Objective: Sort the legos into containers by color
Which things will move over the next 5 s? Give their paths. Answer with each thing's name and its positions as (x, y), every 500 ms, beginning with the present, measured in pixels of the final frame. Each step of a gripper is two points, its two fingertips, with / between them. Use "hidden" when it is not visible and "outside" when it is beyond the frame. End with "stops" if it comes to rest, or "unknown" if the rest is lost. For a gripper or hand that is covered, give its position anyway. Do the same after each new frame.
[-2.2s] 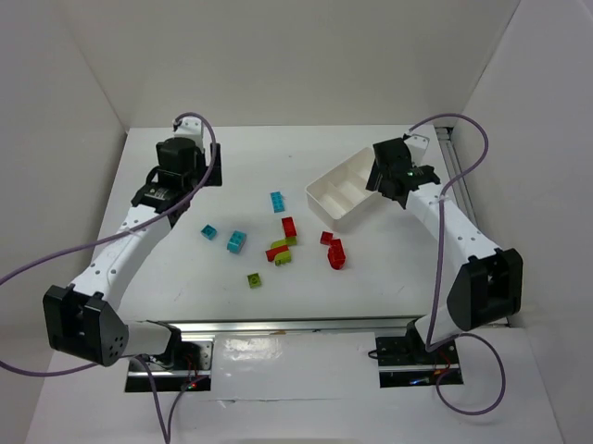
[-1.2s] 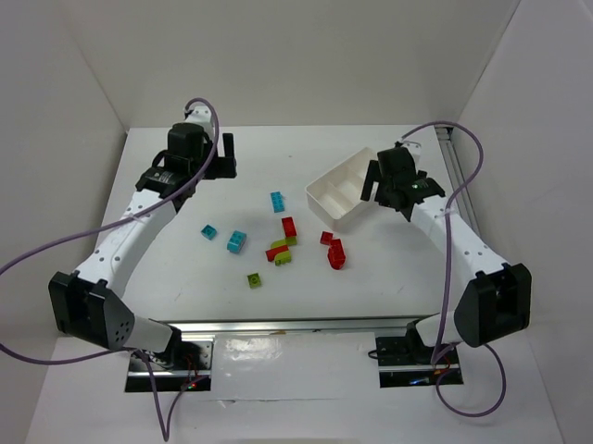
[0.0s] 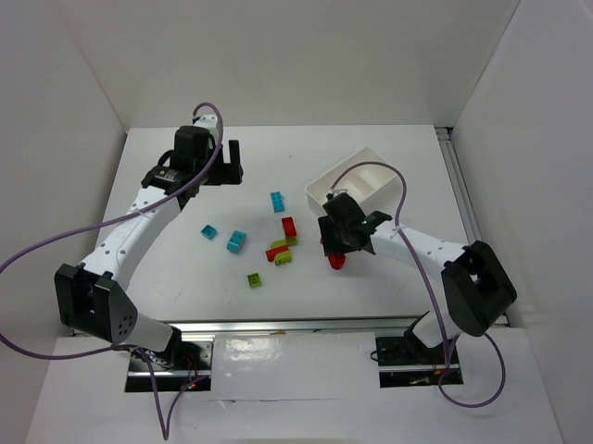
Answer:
red rounded brick: (336, 257) (336, 257) (336, 257) (336, 257) (336, 257) (337, 249) (337, 230) (337, 206) (336, 209) (334, 209) hidden
robot's left gripper: (210, 171)/(241, 171) (210, 172)/(241, 172) (219, 181)/(248, 180) (223, 186)/(252, 185) (222, 186)/(251, 186) stops
robot's right gripper: (327, 250)/(345, 246) (331, 238)/(342, 236) (333, 179)/(344, 178) (322, 186)/(345, 184) (325, 244)/(353, 240) (328, 257)/(345, 254) (329, 196)/(345, 196) (323, 193)/(351, 192) (322, 235)/(351, 237) (318, 240)/(343, 243) (321, 235)/(331, 236)

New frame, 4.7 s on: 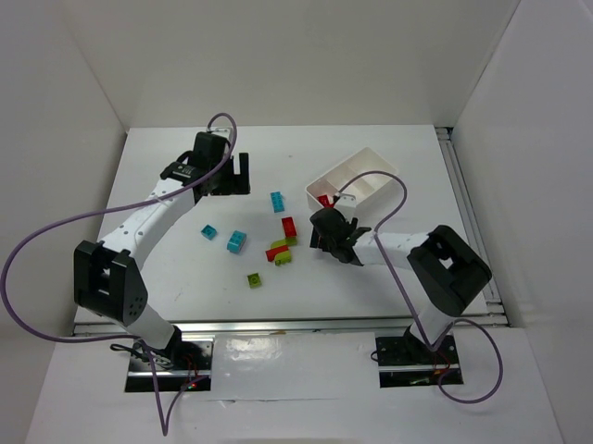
long red curved brick: (288, 227) (288, 227) (288, 227) (288, 227) (288, 227) hidden hidden (315, 179) (309, 188) (305, 192) (299, 198)
long lime green brick: (284, 242) (284, 242) (284, 242) (284, 242) (284, 242) (284, 242) (288, 239) (299, 207) (297, 198) (292, 202) (286, 210)
small lime green brick: (291, 240) (291, 240) (291, 240) (291, 240) (291, 240) (291, 240) (292, 239) (303, 206) (302, 194) (297, 199) (291, 204)
robot's left gripper: (218, 188)/(248, 187) (218, 188)/(247, 187) (217, 187)/(247, 186) (226, 190)/(255, 189) (225, 195)/(255, 193) (206, 193)/(236, 188) (208, 195)/(237, 190) (232, 190)/(257, 189) (267, 195)/(272, 198) (285, 201)/(286, 203) (295, 207)/(295, 208)
robot's right gripper: (317, 238)/(338, 241) (322, 231)/(333, 233) (330, 193)/(341, 194) (328, 190)/(343, 192) (300, 195)/(323, 192) (277, 230)/(298, 222) (284, 230)/(293, 226) (302, 194)/(311, 192) (305, 192)/(309, 191) (302, 192)/(305, 190) (294, 200)/(296, 198)

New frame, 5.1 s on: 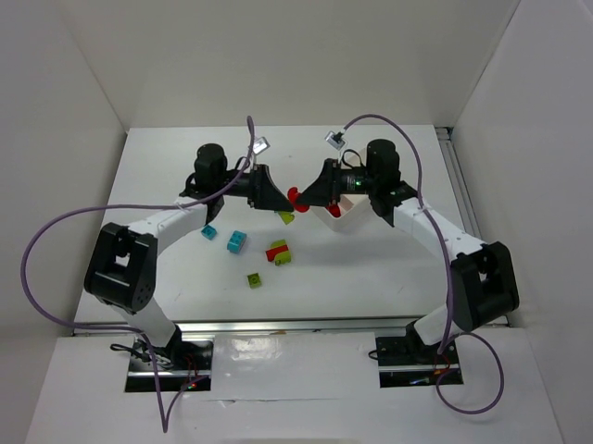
long red curved brick: (297, 200) (314, 189) (331, 197) stops
long lime green brick: (284, 212) (282, 208) (275, 201) (275, 197) (277, 192) (279, 189) (278, 188) (279, 189) (285, 190) stops
small lime green brick: (290, 205) (288, 200) (280, 194) (281, 190) (283, 185) (283, 181) (283, 180) (284, 183) (290, 184) stops
robot's left gripper: (294, 207)/(294, 208) (287, 206)/(288, 206) (280, 196)/(283, 196) (279, 191)/(283, 190) (284, 186)/(285, 186) (285, 184)/(286, 183) (285, 183)/(286, 182) (283, 181)/(286, 180) (271, 184)/(276, 183) (276, 189)/(277, 188) (280, 189)/(280, 189)
robot's right gripper: (294, 200)/(296, 198) (316, 180)/(323, 181) (326, 194)/(336, 194) (325, 182)/(342, 182) (296, 193)/(310, 186) (282, 202)/(288, 195) (276, 196)/(279, 194) (277, 200)/(279, 198) (286, 198)/(289, 196) stops

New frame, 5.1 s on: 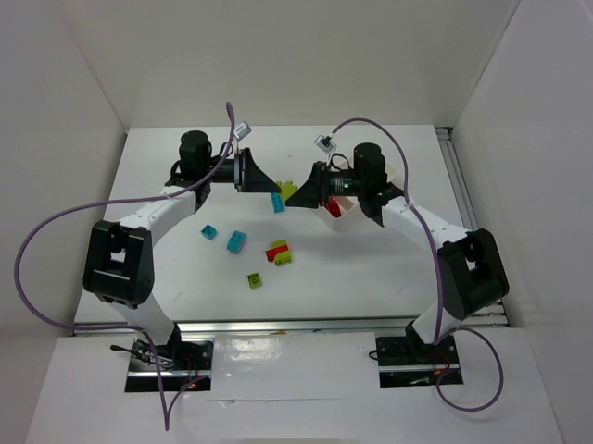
long lime green brick: (286, 192) (286, 195) (286, 196) (287, 197) (287, 201) (278, 195) (279, 185) (293, 181) (313, 173) (348, 174) (349, 185)
small lime green brick: (291, 187) (291, 190) (290, 189) (290, 191) (293, 193) (305, 179) hidden hidden (348, 194) stops
robot's left gripper: (280, 189)/(280, 189) (280, 192)/(280, 191) (280, 192)/(280, 192) (279, 193)/(279, 193) (280, 196)/(280, 196) (272, 196)/(273, 196) (267, 179)/(271, 179) (289, 174)/(292, 173) (307, 168)/(311, 166) (345, 168)/(349, 167) (344, 171)/(359, 166)
robot's right gripper: (285, 203)/(288, 200) (283, 206)/(288, 201) (282, 198)/(285, 196) (284, 194)/(286, 193) (287, 196)/(289, 196) (302, 181)/(307, 182) (336, 164)/(345, 167) (339, 177)/(359, 182) (356, 167)/(377, 174) (401, 165)/(423, 177) (400, 176)/(422, 188)

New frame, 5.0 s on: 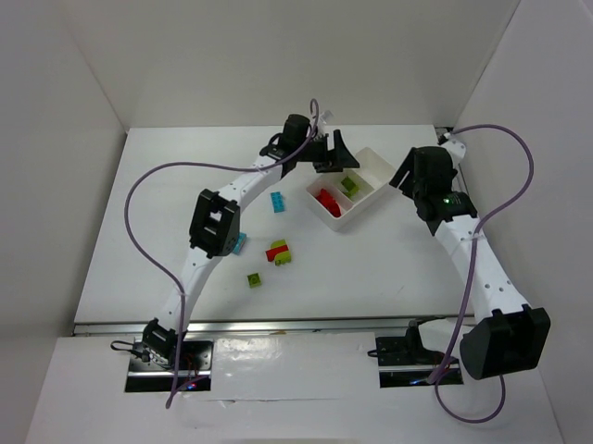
robot's left gripper: (344, 170)/(359, 166) (310, 163)/(326, 165) (199, 185)/(219, 176) (193, 186)/(213, 176) (194, 187)/(214, 178) (194, 189)/(215, 180) (208, 202)/(230, 193) (201, 209)/(224, 200) (190, 209)/(213, 199) (181, 217)/(204, 205) (182, 216)/(205, 205)
robot's right gripper: (400, 176)/(422, 188) (363, 182)/(386, 188) (253, 269)/(275, 255) (240, 277)/(258, 263) (249, 283)/(263, 271) (254, 261)/(263, 254) (335, 172)/(345, 172) (341, 178)/(362, 179) (278, 186)/(301, 180) (264, 206)/(285, 198) (272, 200)/(281, 197)

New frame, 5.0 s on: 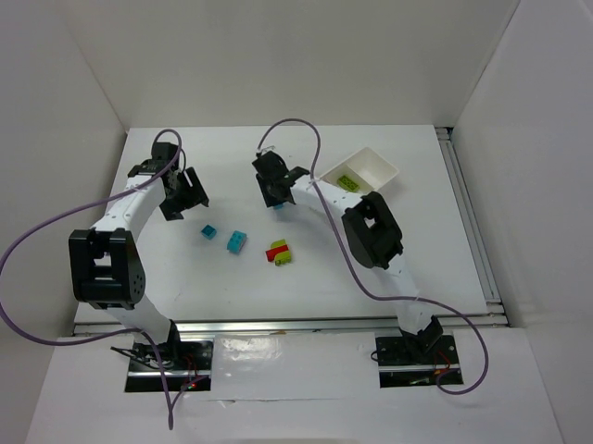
long teal brick: (276, 199) hidden (369, 158) (363, 174) (363, 174) (363, 174) (363, 174) (363, 174) hidden (363, 174) (363, 174)
chunky teal brick: (236, 241) (236, 241) (236, 241) (236, 241) (236, 241) (236, 241) hidden hidden hidden (368, 166) (367, 171)
robot's left gripper: (182, 216)/(205, 205) (184, 217)/(207, 205) (186, 219)/(210, 207) (183, 220)/(208, 208) (189, 231)/(213, 220) (190, 231)/(214, 220) (181, 210)/(204, 197) (181, 213)/(204, 200) (181, 214)/(205, 202) stops
robot's right gripper: (272, 200)/(281, 197) (364, 129)/(375, 131) (366, 152)/(380, 155) (344, 158)/(361, 160) (272, 192)/(293, 186) (233, 248)/(252, 227) (236, 258)/(250, 235) (232, 252)/(244, 235) (273, 198)/(291, 188) (358, 162)/(379, 166) (357, 156)/(382, 162)

